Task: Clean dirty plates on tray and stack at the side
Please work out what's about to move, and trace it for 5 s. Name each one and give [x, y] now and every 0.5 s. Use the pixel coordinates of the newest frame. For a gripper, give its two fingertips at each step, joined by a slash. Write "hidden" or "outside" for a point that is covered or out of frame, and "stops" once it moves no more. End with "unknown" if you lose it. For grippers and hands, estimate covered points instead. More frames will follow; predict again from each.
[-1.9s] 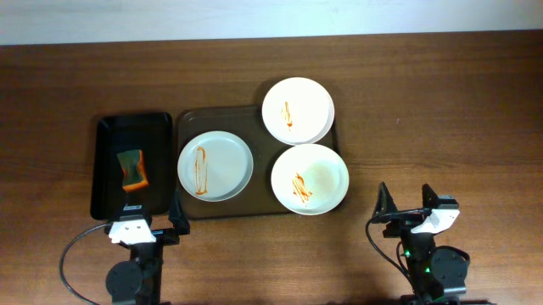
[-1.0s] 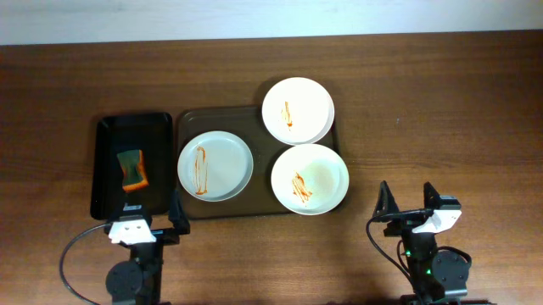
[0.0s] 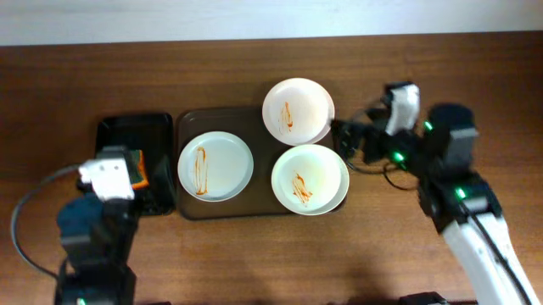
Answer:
orange and green sponge: [132, 170] [132, 170] [132, 170] [132, 170] [155, 136] [185, 148] [213, 172] [209, 161] [198, 172] [197, 153] [198, 173]
pale blue plate: [216, 166] [215, 165] [215, 165] [215, 164] [215, 163] [217, 163] [223, 163] [221, 151] [220, 165] stops
robot's left gripper: [112, 169]/[165, 166] [130, 145]/[175, 142] [98, 151]/[135, 138] [115, 162]/[132, 157] [137, 156]/[137, 156] [207, 146]/[207, 146] [218, 168]/[218, 168] [207, 156]/[207, 156] [199, 168]/[199, 168] [227, 132]/[227, 132] [205, 167]/[205, 167]
robot's right gripper: [332, 123]/[366, 112] [234, 144]/[263, 128] [244, 155]/[257, 152] [247, 153]/[247, 153] [246, 154]/[246, 154] [251, 154]/[251, 154] [255, 151]/[255, 151] [254, 149]/[254, 149] [252, 151]/[252, 151] [255, 154]/[255, 154] [251, 158]/[251, 158]

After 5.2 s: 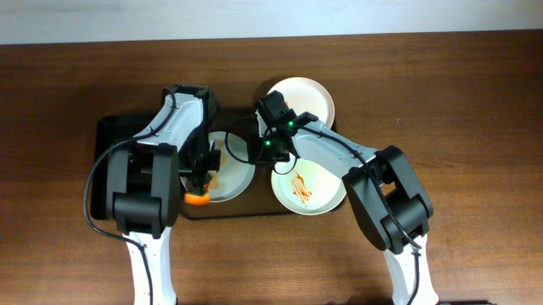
orange and green sponge: [199, 191] [198, 169] [204, 131] [207, 102] [192, 110] [181, 116] [182, 115] [184, 114] [188, 119] [192, 126] [197, 133]
pale blue plate: [217, 167] [221, 151] [221, 158] [223, 160] [233, 143] [240, 133] [229, 154] [219, 174] [221, 167] [225, 155] [230, 142]
robot's left gripper: [201, 189]/[201, 189] [202, 164]/[202, 164] [211, 124]/[211, 124] [207, 94]/[207, 94] [195, 98]/[195, 98] [182, 105]/[182, 105] [182, 105]/[182, 105] [184, 104]/[184, 104] [185, 105]/[185, 105] [198, 130]/[198, 130] [198, 127]/[198, 127]
robot's right gripper: [250, 158]/[250, 158] [254, 154]/[255, 154] [255, 153]/[255, 153] [246, 155]/[255, 156] [267, 156]/[268, 156] [271, 127]/[271, 127] [268, 140]/[268, 140] [239, 153]/[256, 144] [244, 147]/[244, 147] [270, 139]/[270, 139] [242, 136]/[263, 130]

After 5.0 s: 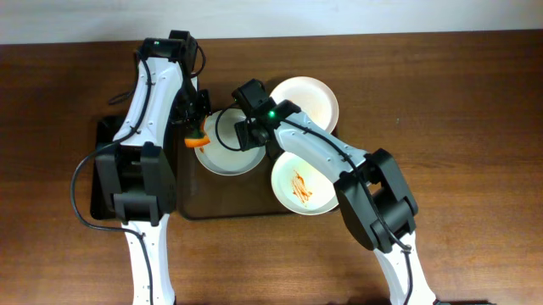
orange and green sponge: [197, 133] [194, 126] [191, 119] [192, 118] [192, 118] [195, 124] [198, 128] [198, 130] [201, 138] [207, 119] [195, 107]
pale blue plate: [230, 142] [233, 142] [237, 141] [237, 141] [234, 144] [226, 144] [219, 141] [219, 139] [221, 135] stops
robot's left gripper: [198, 127]/[198, 127] [197, 125]/[197, 125] [192, 110]/[192, 110] [194, 108]/[194, 108] [194, 108]/[194, 108] [198, 118]/[198, 118] [200, 117]/[200, 117] [199, 129]/[199, 129] [194, 125]/[194, 125] [213, 114]/[213, 114] [207, 79]/[207, 79]
robot's right gripper: [242, 136]/[263, 130] [239, 144]/[250, 141] [249, 138]/[268, 134] [255, 137]/[273, 133] [268, 145]/[271, 145] [251, 135]/[268, 139] [246, 130]/[256, 129] [255, 136]/[256, 136] [256, 135]/[256, 135] [256, 136]/[256, 136] [246, 142]/[261, 143]

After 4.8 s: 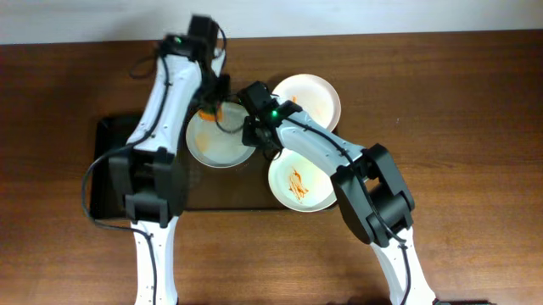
orange and green sponge: [210, 108] [171, 105] [154, 123] [140, 121] [125, 120] [125, 114] [129, 111] [131, 110] [132, 110] [145, 116] [177, 130]
pale blue plate: [221, 135] [214, 134] [243, 138] [295, 125] [347, 113] [380, 133] [390, 149] stops
cream plate: [307, 176] [307, 176] [307, 176] [307, 176] [307, 176] [307, 176] [307, 176] [307, 176] [284, 172] [257, 166] [247, 162]
robot's left gripper: [216, 98]/[216, 98] [175, 95]/[175, 95] [155, 115]/[155, 115] [154, 117]/[154, 117] [141, 119]/[141, 119] [122, 107]/[122, 107] [127, 101]/[127, 101] [130, 100]/[130, 100] [130, 100]/[130, 100] [130, 100]/[130, 100] [154, 99]/[154, 99]
robot's right gripper: [257, 137]/[257, 138] [245, 141]/[247, 141] [275, 126]/[275, 126] [258, 119]/[258, 119] [340, 108]/[340, 108] [418, 147]/[418, 147] [418, 152]/[429, 159] [341, 170]/[354, 174] [338, 180]/[338, 180] [285, 167]/[286, 167] [279, 157]/[291, 156]

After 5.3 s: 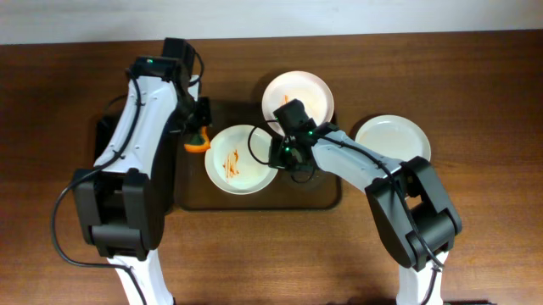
orange and green sponge: [197, 139] [221, 160] [226, 160] [234, 171] [233, 170] [217, 146] [200, 122] [191, 114] [187, 117] stops
cream plate: [242, 159] [238, 161] [238, 157] [238, 161] [238, 164] [238, 161] [238, 159] [243, 150] [252, 135] [264, 126] [314, 124]
robot's left gripper: [197, 130]/[197, 130] [229, 149]/[229, 149] [236, 157]/[236, 157] [217, 165]/[217, 165] [242, 148]/[242, 148] [216, 156]/[216, 156] [234, 112]/[234, 112] [185, 109]/[185, 109] [185, 113]/[185, 113] stops
robot's right gripper: [276, 161]/[276, 161] [271, 164]/[272, 164] [272, 163]/[272, 163] [271, 164]/[271, 164] [271, 164]/[271, 164] [271, 164]/[271, 164] [271, 164]/[271, 164] [265, 170]/[266, 170] [297, 132]/[297, 131] [283, 126]/[283, 126] [263, 159]/[263, 159]

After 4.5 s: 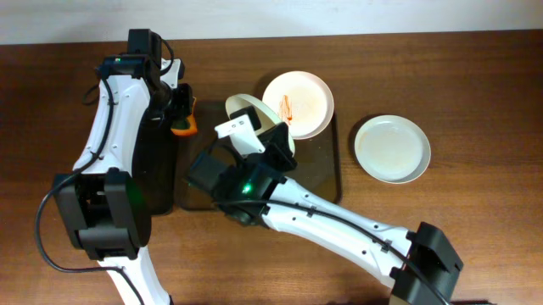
orange and green sponge: [184, 119] [184, 120] [184, 120] [184, 120] [184, 120] [187, 120] [187, 119] [186, 119] [186, 119] [192, 125] [209, 140]
cream plate: [260, 126] [311, 124] [361, 122] [381, 132] [390, 146] stops
pinkish white plate: [298, 105] [298, 105] [298, 105] [298, 105] [298, 105] [298, 105] [280, 133] [272, 142] [265, 150] [257, 155] [247, 154]
robot's left gripper: [185, 113]/[185, 113] [186, 114]/[186, 114] [186, 114]/[186, 114] [186, 114]/[186, 114] [186, 114]/[186, 114] [188, 114]/[188, 114] [188, 114]/[188, 114] [188, 114]/[188, 114] [187, 114]/[187, 114] [187, 114]/[187, 114] [220, 124]/[220, 124]
robot's right gripper: [284, 126]/[284, 126] [262, 156]/[263, 156] [368, 127]/[369, 128] [441, 145]/[441, 145] [401, 133]/[416, 140] [324, 114]/[338, 119] [313, 142]/[313, 142] [277, 161]/[306, 152] [287, 130]/[290, 129] [282, 155]/[296, 158] [281, 154]/[282, 154]

